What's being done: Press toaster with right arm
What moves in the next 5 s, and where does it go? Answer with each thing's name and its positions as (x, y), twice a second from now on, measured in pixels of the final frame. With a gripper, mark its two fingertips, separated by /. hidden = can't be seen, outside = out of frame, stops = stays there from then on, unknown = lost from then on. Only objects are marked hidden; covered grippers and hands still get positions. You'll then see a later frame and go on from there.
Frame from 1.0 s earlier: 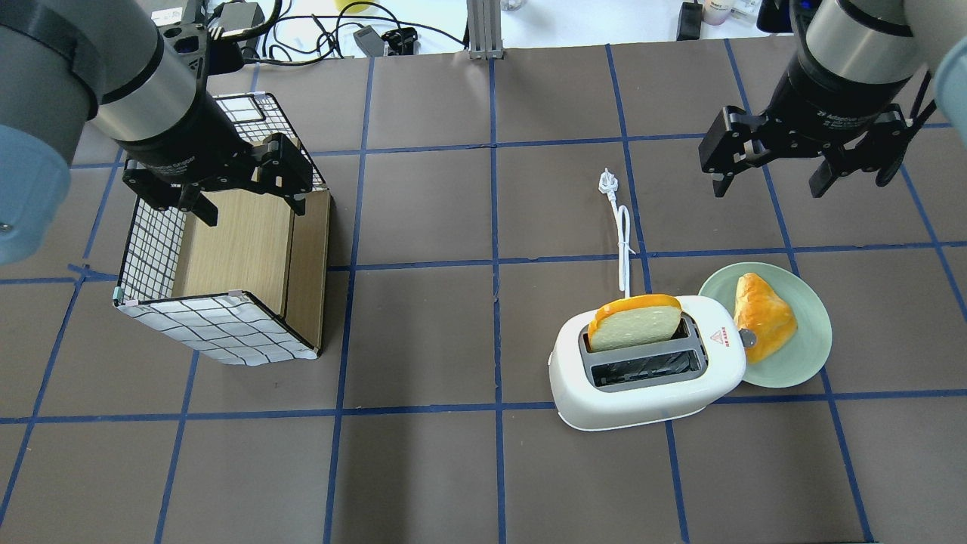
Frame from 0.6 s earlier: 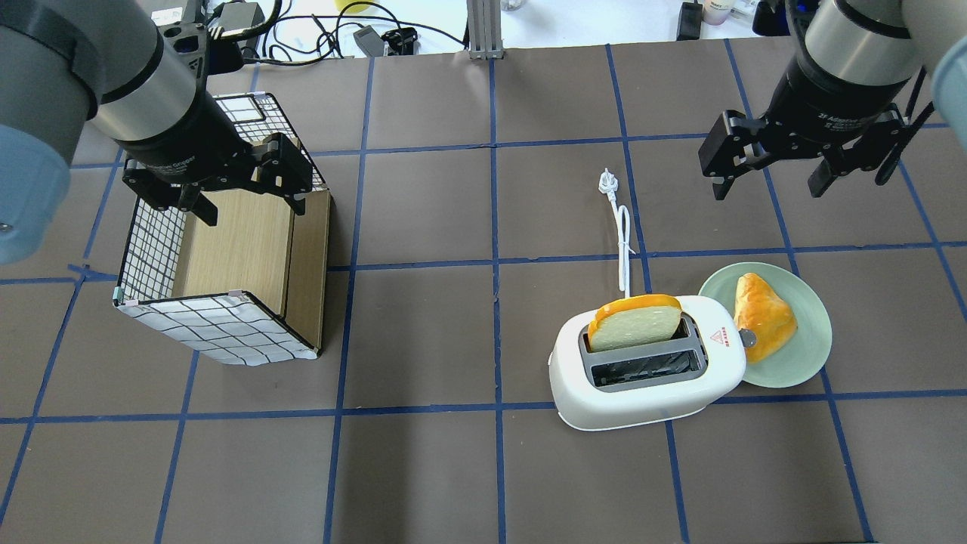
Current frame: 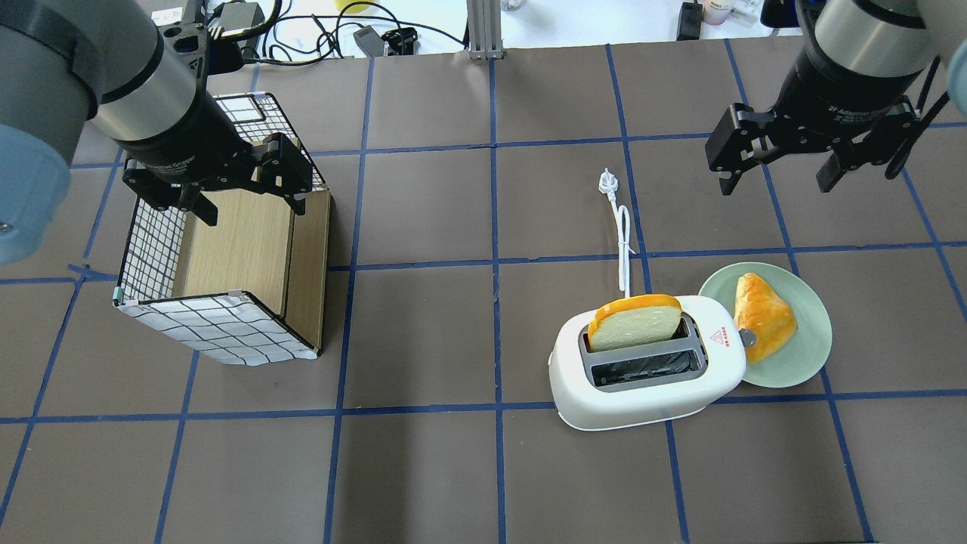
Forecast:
robot's right gripper: (728, 187)/(818, 185) (729, 189)/(819, 188) (727, 191)/(818, 191) (742, 196)/(828, 192) (808, 215)/(824, 215) (815, 247)/(816, 247) (781, 289)/(781, 289) (758, 326)/(758, 326) (749, 341)/(750, 341) (749, 344)/(749, 344) (743, 348)/(743, 348)

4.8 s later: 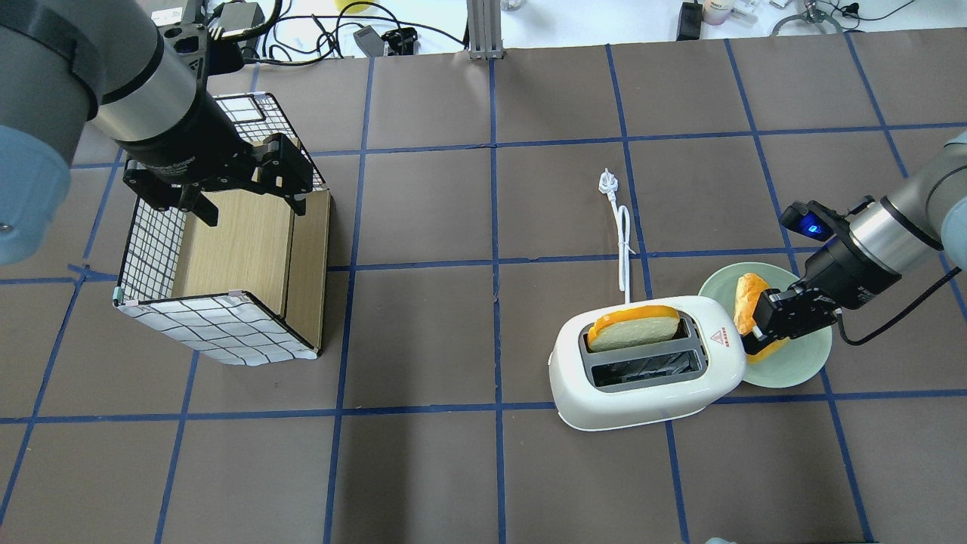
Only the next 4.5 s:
robot's right gripper: (746, 347)/(746, 347) (741, 347)/(741, 347) (740, 346)/(741, 346) (759, 330)/(760, 330) (776, 303)/(818, 310) (832, 249)/(903, 263) (831, 214)/(914, 233) (744, 197)/(832, 211) (698, 173)/(788, 185) (684, 175)/(772, 188)

